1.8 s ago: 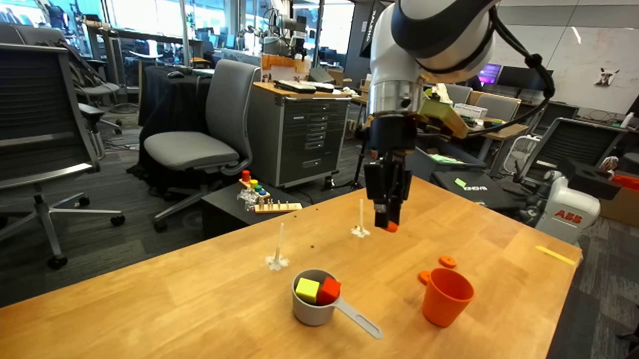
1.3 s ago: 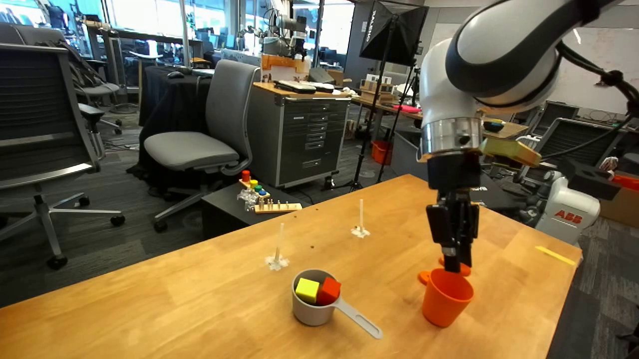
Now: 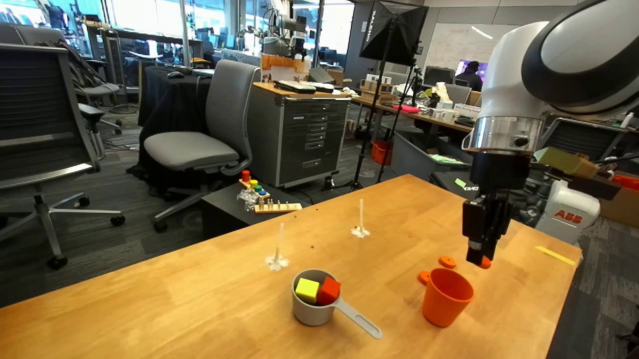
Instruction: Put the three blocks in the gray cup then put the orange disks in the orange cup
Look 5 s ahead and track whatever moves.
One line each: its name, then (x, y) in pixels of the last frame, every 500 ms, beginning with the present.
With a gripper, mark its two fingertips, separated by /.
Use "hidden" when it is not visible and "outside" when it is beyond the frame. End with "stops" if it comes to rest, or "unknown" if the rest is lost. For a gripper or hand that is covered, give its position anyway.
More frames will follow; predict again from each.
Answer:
gripper: (485, 259)/(475, 263) (472, 260)/(459, 267) (466, 252)/(448, 261) (471, 242)/(451, 249) (470, 237)/(449, 241) (442, 237)/(420, 240) (420, 247)/(399, 251) (421, 263)/(399, 267) (423, 266)/(401, 272) (427, 266)/(405, 271) (431, 268)/(409, 273)

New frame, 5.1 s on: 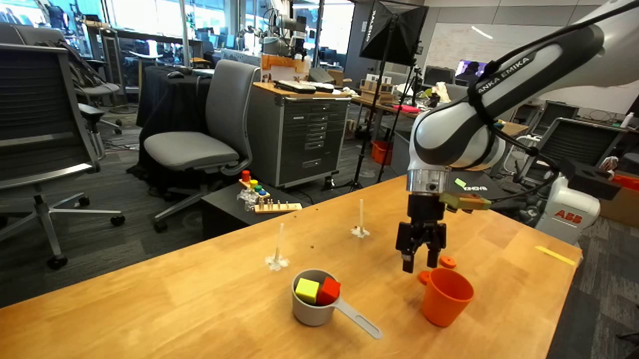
gripper: (431, 269)/(409, 273) (435, 273)/(413, 278) (435, 278)/(419, 282) (437, 277)/(420, 280) (443, 275)/(419, 279) (447, 272)/(420, 277) (453, 268)/(426, 277) (445, 267)/(419, 277) (437, 271)/(413, 282) (432, 277)/(417, 282) (429, 275)/(418, 278)

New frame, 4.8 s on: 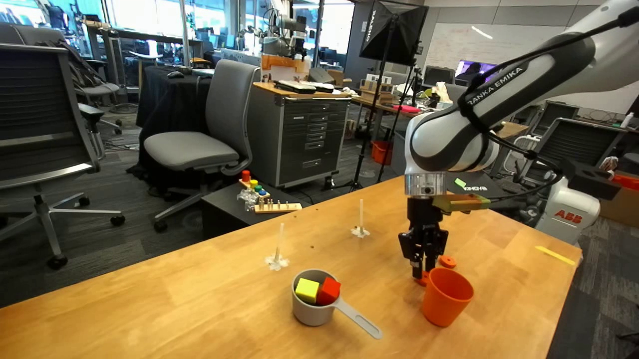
orange disk: (422, 278) (413, 261) (404, 245) (403, 244) (418, 257) (441, 273) (448, 266) hidden hidden hidden hidden
gripper: (430, 276)/(419, 279) (424, 270)/(413, 272) (409, 243)/(398, 245) (404, 236)/(393, 238) (420, 251)/(411, 254) (444, 271)/(435, 274) (454, 269)/(444, 271) (462, 258)/(441, 261) (455, 235)/(434, 236) (459, 220)/(436, 221) (455, 228)/(431, 229)

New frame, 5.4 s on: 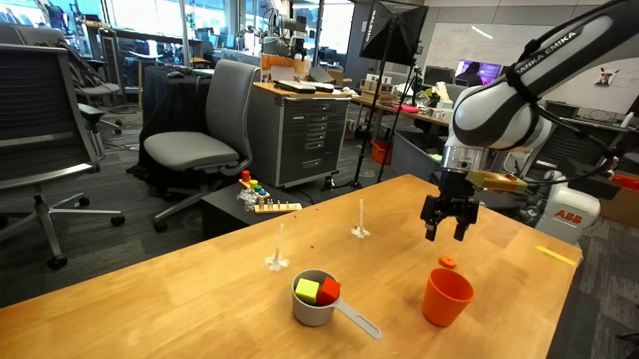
orange disk: (447, 262) (447, 262) (447, 262) (447, 262) (447, 262) (447, 262) (447, 262) (447, 262) (445, 260) (435, 249) (425, 239)
gripper: (457, 241)/(431, 241) (464, 245)/(433, 243) (466, 258)/(434, 251) (467, 263)/(434, 255) (461, 264)/(437, 258) (470, 260)/(436, 251) (474, 261)/(438, 253) (470, 265)/(434, 257) (458, 266)/(441, 263) (457, 264)/(440, 261) (437, 243)/(421, 239)

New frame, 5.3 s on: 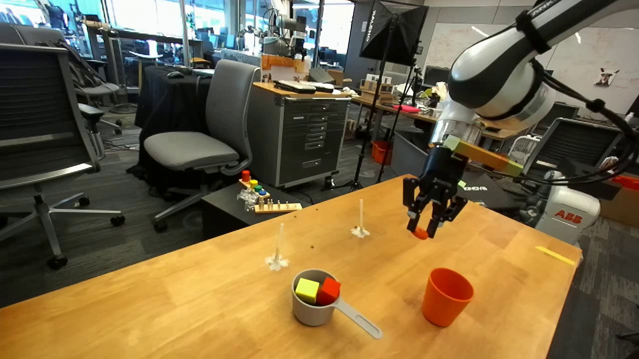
orange disk: (420, 233) (435, 248) (450, 262) hidden hidden hidden hidden hidden hidden hidden hidden
gripper: (429, 238)/(412, 233) (438, 248)/(422, 241) (459, 267)/(442, 261) (479, 271)/(448, 259) (484, 256)/(448, 244) (501, 252)/(462, 248) (485, 258)/(447, 257) (464, 273)/(428, 271) (458, 271)/(422, 266) (455, 276)/(417, 268) (463, 282)/(424, 275)

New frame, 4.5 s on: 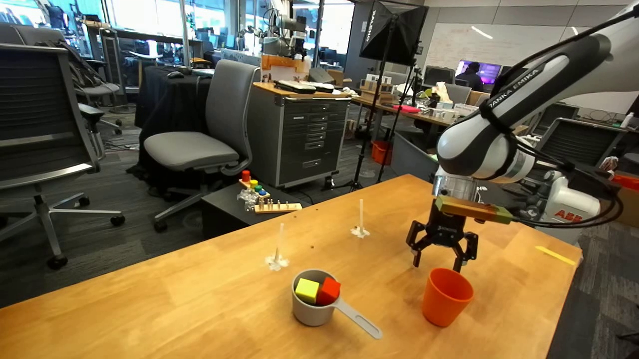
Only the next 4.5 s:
orange disk: hidden hidden hidden hidden hidden (430, 243) (439, 252) (450, 262) hidden hidden
gripper: (454, 275)/(418, 268) (462, 282)/(424, 274) (474, 290)/(434, 282) (472, 290)/(439, 284) (463, 285)/(445, 282) (444, 256)/(428, 251) (435, 239)/(418, 232) (456, 267)/(439, 258) (474, 277)/(446, 264) (478, 257)/(443, 241)

